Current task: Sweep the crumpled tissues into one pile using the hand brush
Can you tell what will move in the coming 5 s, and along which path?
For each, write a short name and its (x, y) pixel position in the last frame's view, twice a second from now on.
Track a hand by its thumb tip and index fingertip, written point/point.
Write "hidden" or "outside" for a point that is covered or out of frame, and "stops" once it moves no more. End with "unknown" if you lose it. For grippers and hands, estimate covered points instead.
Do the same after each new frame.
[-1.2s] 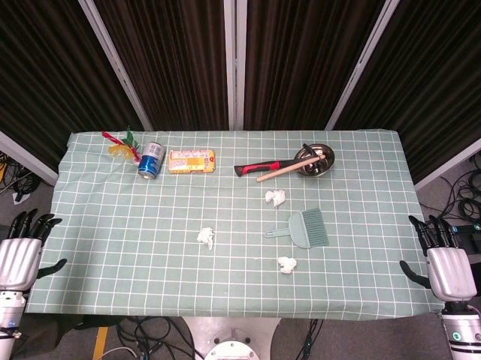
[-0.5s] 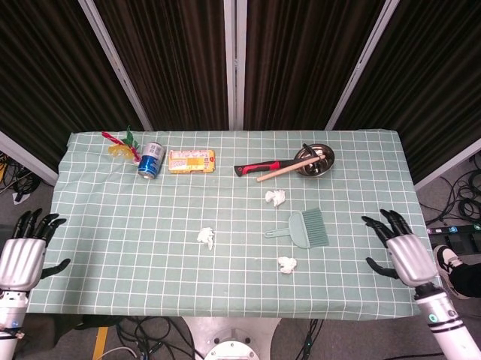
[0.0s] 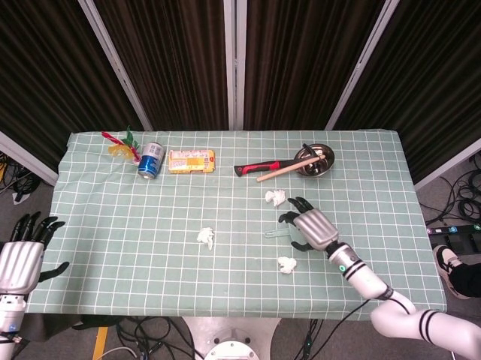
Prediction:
green hand brush: (302, 229) (302, 229) (302, 229) (302, 228) (303, 222) (301, 206) (274, 199) (243, 213) (222, 224) (257, 226) (289, 252)
crumpled white tissue: (275, 197) (275, 197) (275, 197) (275, 197) (275, 197) (275, 197) hidden hidden hidden (211, 230) (211, 230)
crumpled white tissue: (206, 237) (206, 237) (206, 237) (206, 237) (206, 237) (206, 237) (206, 237) (203, 238) (196, 242) stops
left robot hand: (68, 263)/(65, 223) (70, 264)/(66, 223) (69, 265)/(65, 224) (70, 265)/(65, 225) (69, 265)/(65, 225) (69, 265)/(64, 225) (68, 264)/(64, 223) (69, 264)/(65, 223) (70, 265)/(66, 224) (73, 264)/(70, 223) (77, 263)/(75, 222)
right robot hand: (292, 243)/(280, 220) (283, 238)/(271, 220) (282, 239)/(273, 227) (280, 238)/(273, 228) (279, 234)/(273, 225) (280, 214)/(274, 203) (256, 203)/(251, 193) (227, 215)/(221, 205) (208, 225)/(202, 216) (243, 230)/(238, 220) (274, 255)/(270, 244)

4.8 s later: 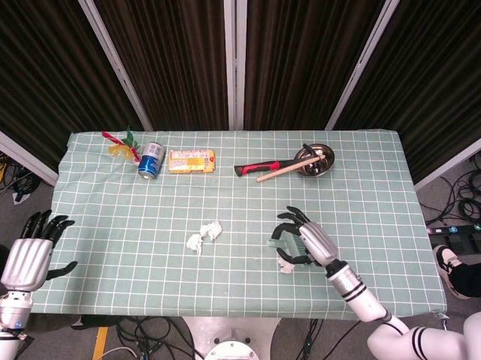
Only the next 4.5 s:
green hand brush: (292, 246) (284, 260) (245, 254) (215, 245) (243, 263) (242, 285) (214, 272) (234, 265) (303, 233) (313, 230)
crumpled white tissue: (286, 265) hidden hidden hidden (231, 256) (231, 256) hidden (208, 240) stops
right robot hand: (278, 249)/(274, 238) (268, 264)/(265, 253) (232, 256)/(228, 245) (201, 248)/(197, 237) (230, 268)/(224, 258) (230, 293)/(222, 283) (204, 279)/(196, 270) (223, 273)/(215, 263) (285, 239)/(277, 226) (324, 227)/(316, 198)

